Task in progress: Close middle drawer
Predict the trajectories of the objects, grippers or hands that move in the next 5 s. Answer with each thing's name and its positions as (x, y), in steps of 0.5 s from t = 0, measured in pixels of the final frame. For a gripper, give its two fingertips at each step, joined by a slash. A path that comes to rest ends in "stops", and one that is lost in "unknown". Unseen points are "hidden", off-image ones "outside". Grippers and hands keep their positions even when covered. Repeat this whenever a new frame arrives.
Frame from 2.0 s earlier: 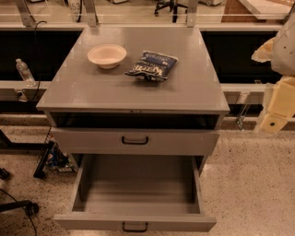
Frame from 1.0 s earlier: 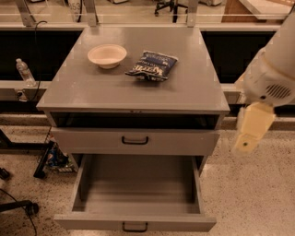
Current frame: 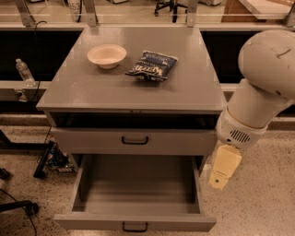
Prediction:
robot gripper: (215, 189)/(208, 168) (212, 193)/(206, 175) (198, 204)/(196, 189) (183, 217)/(184, 204) (176, 227)/(178, 214) (174, 232)/(176, 222) (177, 234)/(178, 231) (182, 234)/(183, 234) (182, 234)/(183, 234) (180, 234)/(181, 234) (177, 234)/(178, 233)

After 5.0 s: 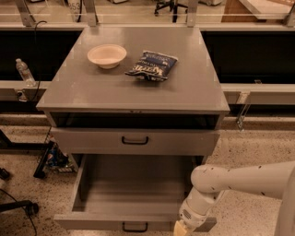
gray drawer with black handle: (136, 192) (136, 190) (136, 185) (137, 182) (137, 176) (137, 176) (137, 172) (138, 167) (138, 159) stops
robot gripper: (177, 234)/(178, 233) (176, 234)/(177, 230) (176, 231)/(177, 224) (175, 229)/(176, 222) (173, 223)/(174, 216) (169, 218)/(170, 211) (166, 212)/(168, 206) (164, 204)/(166, 198) (163, 190)/(164, 185) (164, 188)/(165, 183) (166, 183)/(167, 178)

